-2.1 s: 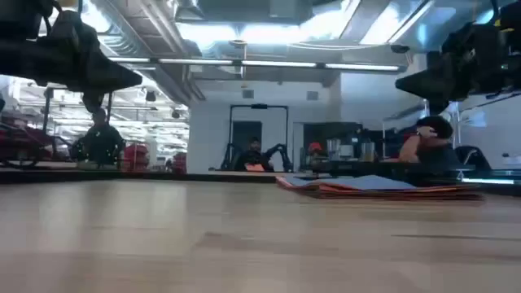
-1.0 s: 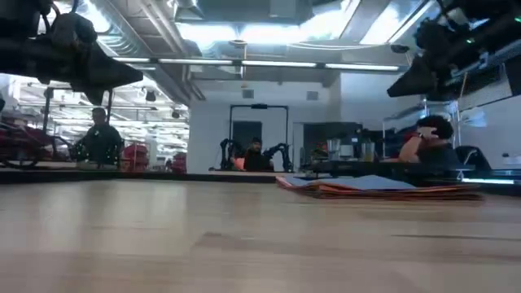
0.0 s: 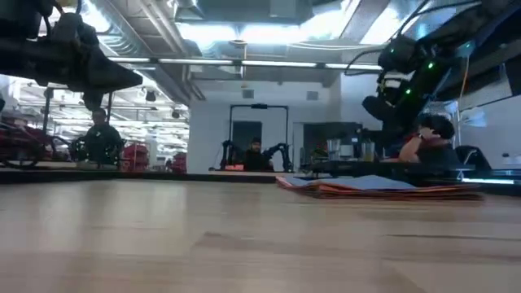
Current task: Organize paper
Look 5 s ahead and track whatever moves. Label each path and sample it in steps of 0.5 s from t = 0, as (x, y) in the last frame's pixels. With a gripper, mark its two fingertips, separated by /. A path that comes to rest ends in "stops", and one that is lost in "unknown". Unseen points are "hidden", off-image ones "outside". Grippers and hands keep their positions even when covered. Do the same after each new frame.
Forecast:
blue paper sheet: (350, 181) (350, 181) (350, 181) (346, 179) (337, 174) (328, 168) (323, 160) (312, 158) (289, 153) (269, 157) (260, 175)
left gripper: (142, 80)/(142, 77) (142, 80)/(142, 77) (142, 80)/(142, 77) (142, 80)/(142, 77) (142, 80)/(142, 77) (142, 83)/(142, 81) (151, 97)/(149, 95) (173, 106)/(171, 103) (204, 122)/(202, 118) (238, 147)/(237, 144) (255, 174)/(256, 171)
right gripper: (386, 158)/(383, 155) (381, 166)/(377, 163) (376, 174)/(371, 172) (364, 172)/(360, 170) (343, 155)/(340, 152) (322, 136)/(320, 133) (305, 118)/(303, 115) (290, 113)/(289, 110) (267, 105)/(265, 102) (254, 101)/(253, 96) (252, 107)/(253, 101)

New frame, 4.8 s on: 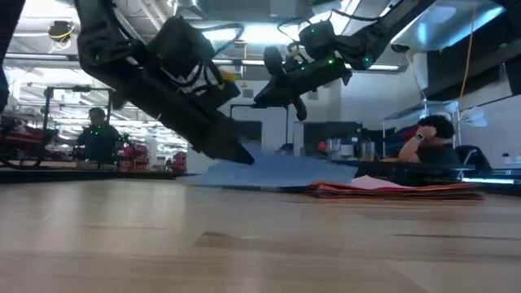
blue paper sheet: (265, 170) (252, 183) (238, 184) (224, 185) (223, 186) (225, 186) (225, 186) (223, 187) (198, 187) (172, 187) (150, 187)
left gripper: (253, 164)/(253, 160) (257, 190)/(260, 186) (211, 171)/(213, 168) (164, 152)/(166, 149) (144, 163)/(147, 160) (130, 181)/(133, 179) (157, 165)/(161, 163) (147, 180)/(152, 178) (169, 178)/(174, 175) (156, 178)/(162, 175) (115, 185)/(121, 183)
right gripper: (252, 107)/(254, 99) (252, 107)/(252, 103) (274, 108)/(272, 104) (295, 109)/(292, 106) (308, 115)/(304, 112) (318, 122)/(314, 119) (323, 155)/(319, 152) (323, 177)/(319, 175) (298, 171)/(293, 167) (286, 167)/(281, 161) (286, 167)/(281, 161)

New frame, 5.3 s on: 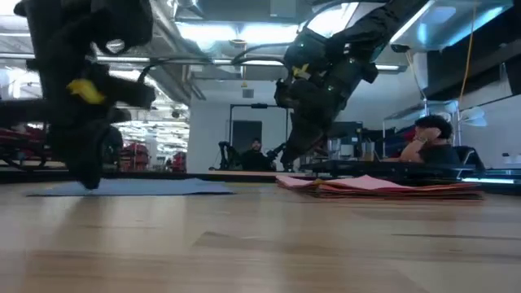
blue paper sheet: (137, 187) (136, 187) (136, 187) (134, 186) (126, 185) (120, 185) (120, 185) (103, 184) (96, 183) stops
left gripper: (90, 189)/(96, 187) (115, 180)/(120, 178) (140, 170)/(144, 168) (156, 165)/(160, 163) (141, 175)/(145, 174) (133, 182)/(137, 181) (156, 175)/(160, 173) (123, 184)/(127, 182) (111, 187)/(116, 186) (114, 187)/(118, 186) (132, 179)/(136, 177)
right gripper: (286, 167)/(281, 161) (285, 166)/(280, 161) (285, 165)/(280, 160) (287, 163)/(282, 158) (299, 155)/(295, 150) (309, 148)/(305, 143) (309, 147)/(305, 142) (309, 146)/(305, 141) (309, 143)/(306, 139) stops

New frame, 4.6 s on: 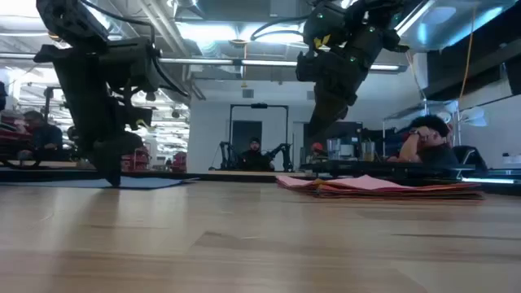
left gripper: (115, 187)/(119, 186) (136, 177)/(140, 175) (221, 92)/(224, 89) (235, 86)/(236, 82) (249, 79)/(249, 75) (259, 69)/(259, 62) (264, 69)/(265, 57) (260, 86)/(263, 74) (260, 89)/(262, 77) stops
right gripper: (311, 140)/(308, 136) (311, 140)/(308, 136) (307, 108)/(303, 105) (319, 126)/(315, 123) (331, 145)/(327, 141) (327, 153)/(322, 149) (323, 165)/(317, 160) (323, 178)/(318, 173) (326, 188)/(321, 182) (327, 186)/(322, 180) (326, 176)/(322, 171)

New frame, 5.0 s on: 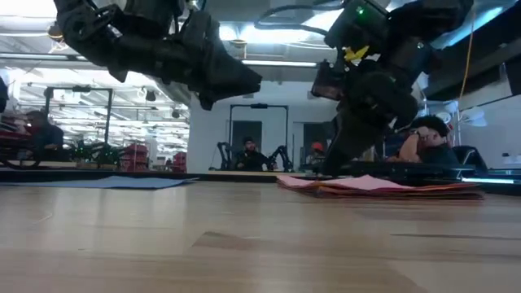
pink paper sheet: (360, 183) (360, 183) (360, 183) (360, 183) (360, 183) (360, 183) (360, 183) (360, 184) (357, 185) (311, 173) (326, 182)
left gripper: (260, 90)/(261, 78) (260, 90)/(261, 79) (259, 93)/(260, 81) (259, 93)/(260, 81) (259, 93)/(260, 81) (259, 92)/(260, 81) (259, 91)/(260, 79) (259, 92)/(260, 79) (258, 93)/(260, 81) (257, 93)/(259, 81) (249, 107)/(251, 99)
right gripper: (326, 176)/(322, 171) (328, 190)/(321, 183) (323, 187)/(318, 181) (319, 179)/(314, 174) (318, 182)/(312, 176) (313, 181)/(308, 175) (308, 174)/(304, 168) (315, 192)/(311, 186) (313, 196)/(309, 191) (269, 139)/(265, 134) (286, 110)/(281, 106)

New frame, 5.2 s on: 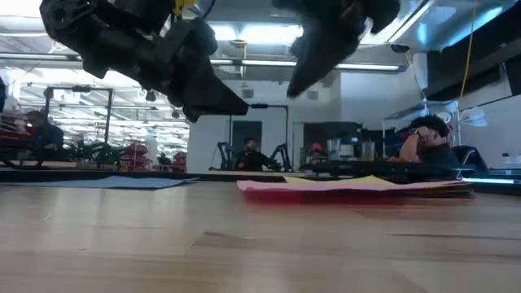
pink paper sheet: (332, 186) (332, 186) (332, 186) (331, 194) (277, 201) (151, 207) (114, 203) (90, 207) (48, 211) (34, 205) (20, 199)
left gripper: (246, 113)/(248, 107) (274, 113)/(276, 107) (287, 182)/(292, 177) (252, 202)/(259, 196) (164, 208)/(173, 203) (31, 190)/(42, 187) (115, 148)/(122, 145) (143, 203)/(154, 199) (68, 218)/(84, 214) outside outside
right gripper: (292, 98)/(287, 94) (307, 57)/(302, 52) (335, 66)/(332, 61) (336, 67)/(333, 63) (340, 72)/(336, 67) (343, 79)/(340, 74) (343, 78)/(339, 73) (344, 79)/(340, 75) (346, 82)/(342, 77) stops

